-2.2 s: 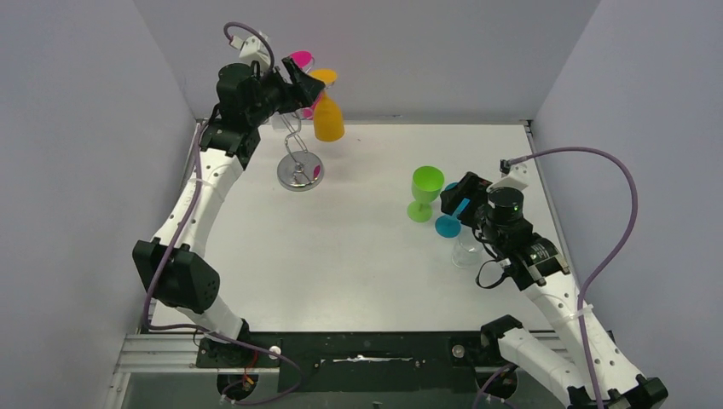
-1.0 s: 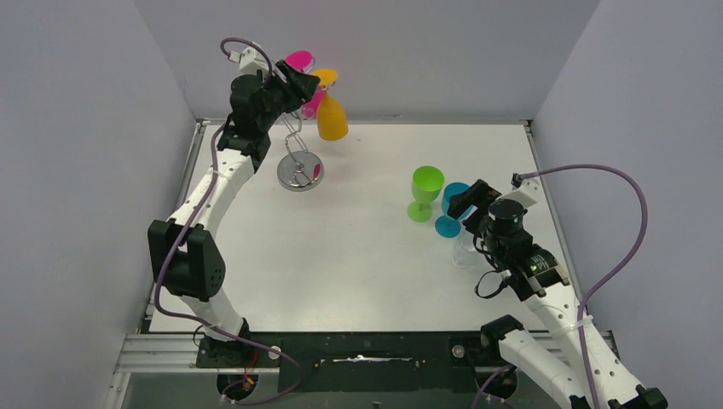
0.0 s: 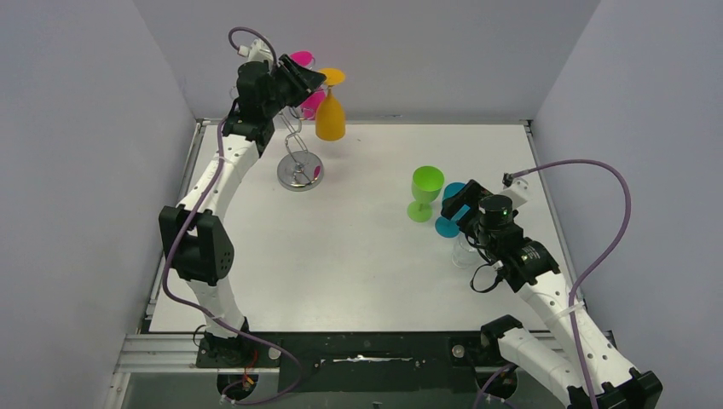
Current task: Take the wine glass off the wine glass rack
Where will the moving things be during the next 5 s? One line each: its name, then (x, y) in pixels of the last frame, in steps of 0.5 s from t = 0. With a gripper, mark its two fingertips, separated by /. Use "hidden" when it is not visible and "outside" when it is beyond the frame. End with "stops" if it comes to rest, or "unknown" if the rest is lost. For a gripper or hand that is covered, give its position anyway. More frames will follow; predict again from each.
orange wine glass: (330, 110) (326, 105) (326, 98) (329, 93) (325, 97) (322, 98) (320, 95) (318, 92) (328, 93) (348, 99) (351, 151)
robot's left gripper: (318, 81)/(324, 76) (324, 77)/(327, 73) (326, 72)/(326, 72) (326, 66)/(326, 66) (324, 72)/(324, 72) (311, 68)/(311, 68) (307, 61)/(307, 61) (312, 63)/(312, 63) (331, 57)/(331, 57) (351, 75)/(351, 75) (369, 162)/(369, 162)
robot's right gripper: (445, 202)/(468, 218) (442, 199)/(465, 215) (441, 198)/(464, 213) (442, 196)/(464, 212) (441, 200)/(463, 218) (442, 201)/(463, 218) (443, 200)/(464, 218) (445, 200)/(466, 219) (446, 202)/(467, 220) (445, 197)/(468, 213) (433, 194)/(455, 200)

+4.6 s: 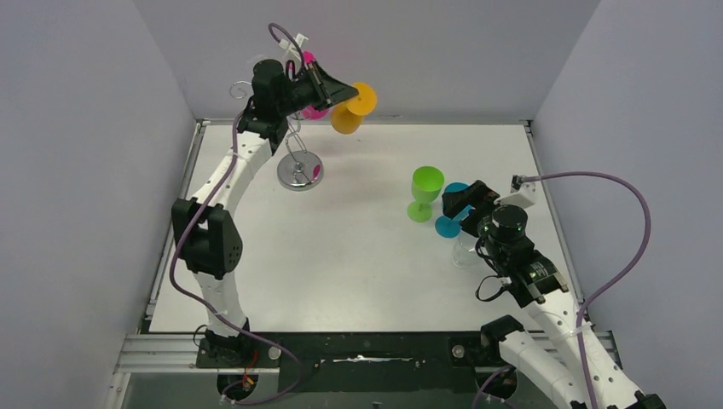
orange wine glass: (352, 108) (350, 165) (348, 207) (353, 214) (357, 220) (364, 209) (361, 212) (351, 217) (345, 217) (346, 220) (349, 227)
robot's left gripper: (357, 89)/(357, 89) (364, 184)/(364, 184) (352, 207)/(352, 207) (354, 209)/(355, 210) (355, 218)/(357, 221) (353, 225)/(358, 227) (360, 223)/(360, 223) (353, 236)/(353, 236) (341, 250)/(341, 250) (335, 257)/(335, 257) (333, 267)/(333, 267)
robot's right gripper: (445, 194)/(467, 209) (423, 194)/(444, 197) (367, 214)/(375, 210) (360, 216)/(360, 216) (361, 221)/(361, 221) (369, 213)/(369, 213) (365, 219)/(365, 219) (383, 202)/(399, 196) (427, 184)/(453, 192) (385, 188)/(405, 186) (359, 199)/(369, 195)

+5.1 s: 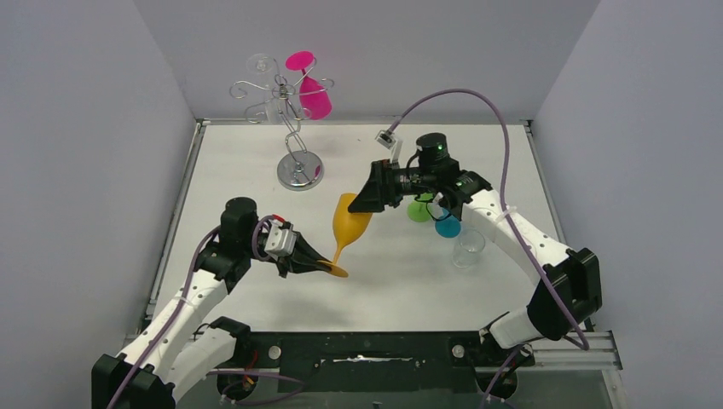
orange wine glass: (349, 228) (357, 236) (379, 228) (417, 232) (424, 230) stops
robot's left gripper: (333, 268)/(333, 268) (332, 268)/(331, 272) (328, 236)/(331, 265) (310, 213)/(326, 235) (297, 202)/(318, 219) (282, 195)/(307, 204) (249, 146)/(279, 143) (236, 114)/(263, 103) (244, 124)/(265, 116) (245, 123)/(260, 121) (240, 128)/(256, 128)
robot's right gripper: (349, 210)/(357, 205) (351, 213)/(351, 212) (367, 216)/(368, 216) (402, 222)/(403, 222) (411, 219)/(413, 219) (414, 220)/(424, 220) (410, 202)/(434, 204) stops

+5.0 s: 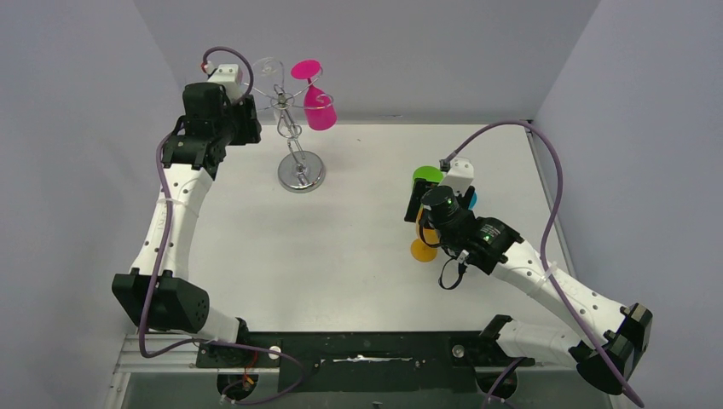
clear champagne flute: (279, 102) (276, 102) (270, 102) (262, 104) (258, 105) (258, 107) (258, 107) (258, 107) (257, 107) (253, 104) (243, 97)
chrome wine glass rack: (290, 130) (286, 131) (282, 134) (275, 136) stops
pink wine glass: (316, 99) (312, 100) (308, 101) (300, 103) stops
robot's left gripper: (240, 128)/(256, 128) (237, 127)/(254, 127) (230, 127)/(247, 127) (222, 131)/(240, 131) (207, 108)/(237, 109) (184, 70)/(210, 63) (210, 67)/(222, 58) (229, 82)/(237, 74) (234, 75)/(236, 72) (241, 71)/(242, 70) (243, 66)/(243, 66)

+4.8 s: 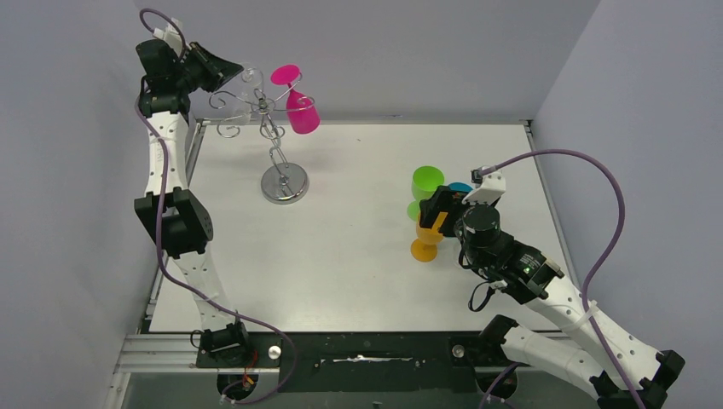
clear champagne flute: (245, 101) (240, 91) (242, 85) (252, 86) (252, 92) (235, 91) (218, 103) (211, 144) (209, 187) (240, 221) (310, 224)
robot's left gripper: (242, 67)/(242, 67) (235, 58)/(235, 58) (239, 46)/(239, 46) (247, 52)/(247, 52) (248, 59)/(248, 59) (234, 61)/(234, 61) (201, 58)/(201, 58) (174, 96)/(174, 96) (196, 152)/(196, 152) (228, 187)/(228, 187) (312, 205)/(312, 205)
robot's right gripper: (421, 202)/(451, 206) (421, 202)/(451, 206) (421, 203)/(451, 207) (420, 204)/(450, 208) (420, 204)/(450, 209) (421, 203)/(450, 209) (421, 204)/(451, 210) (421, 205)/(450, 210) (417, 203)/(447, 208) (406, 205)/(436, 209) (378, 204)/(400, 203)

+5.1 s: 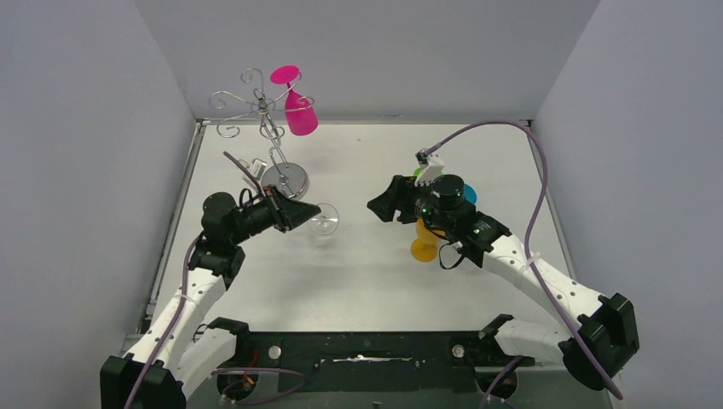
clear champagne flute: (323, 220) (328, 216) (331, 219) (342, 215) (343, 204) (338, 194) (341, 201) (333, 208) (342, 219) (338, 224) (347, 217)
robot's left gripper: (319, 208)/(319, 208) (326, 203)/(326, 203) (328, 204)/(328, 205) (328, 212)/(332, 215) (347, 219)/(348, 220) (340, 228)/(340, 228) (335, 253)/(335, 253) (321, 256)/(321, 257) (319, 262)/(319, 263) (310, 264)/(309, 265) (312, 243)/(310, 272)
robot's right gripper: (369, 205)/(386, 203) (340, 210)/(346, 207) (334, 215)/(334, 215) (340, 213)/(341, 213) (342, 212)/(343, 211) (345, 216)/(355, 208) (393, 183)/(417, 182) (365, 179)/(390, 176) (337, 180)/(352, 174) (335, 201)/(335, 201) (343, 206)/(343, 205)

